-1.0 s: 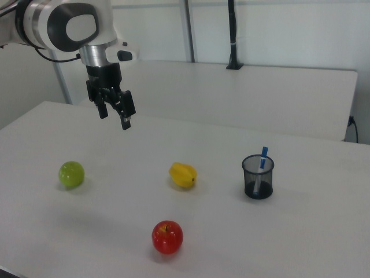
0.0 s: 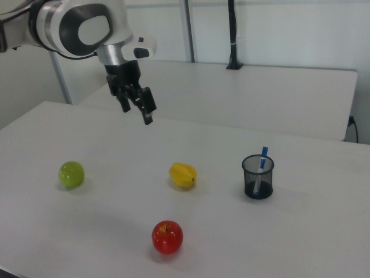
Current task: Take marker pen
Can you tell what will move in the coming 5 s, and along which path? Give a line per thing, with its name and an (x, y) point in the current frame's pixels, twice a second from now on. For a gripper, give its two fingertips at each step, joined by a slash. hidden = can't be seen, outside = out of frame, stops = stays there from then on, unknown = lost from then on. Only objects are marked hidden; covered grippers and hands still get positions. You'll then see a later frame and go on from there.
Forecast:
blue and white marker pen: (261, 170) (261, 170) (261, 170) (260, 170) (259, 170) (258, 170) (258, 171) (258, 171) (260, 169) (262, 167) (263, 160)
gripper: (149, 123)/(129, 113) (218, 130)/(198, 117) (269, 144)/(248, 129) (284, 150)/(263, 136) (284, 157)/(264, 147) (280, 157)/(264, 149) (276, 156)/(260, 149) (274, 156)/(263, 151) (274, 154)/(265, 151) (272, 153)/(268, 151) (274, 141)/(270, 139)

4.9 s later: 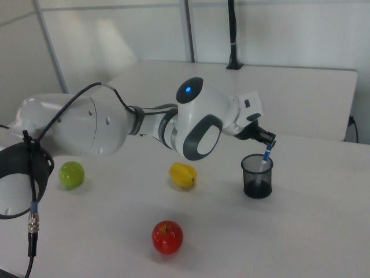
blue and white marker pen: (264, 164) (262, 127) (219, 132) (165, 145) (132, 166) (114, 182) (103, 196) (106, 204) (105, 207) (104, 208) (102, 209)
gripper: (274, 144)/(270, 143) (273, 106)/(269, 104) (240, 107)/(235, 106) (183, 126)/(179, 124) (149, 154)/(145, 151) (131, 171)/(126, 169) (120, 184)/(115, 182) (120, 193)/(116, 191) (121, 196)/(117, 194) (123, 197)/(115, 194) (130, 195)/(109, 189)

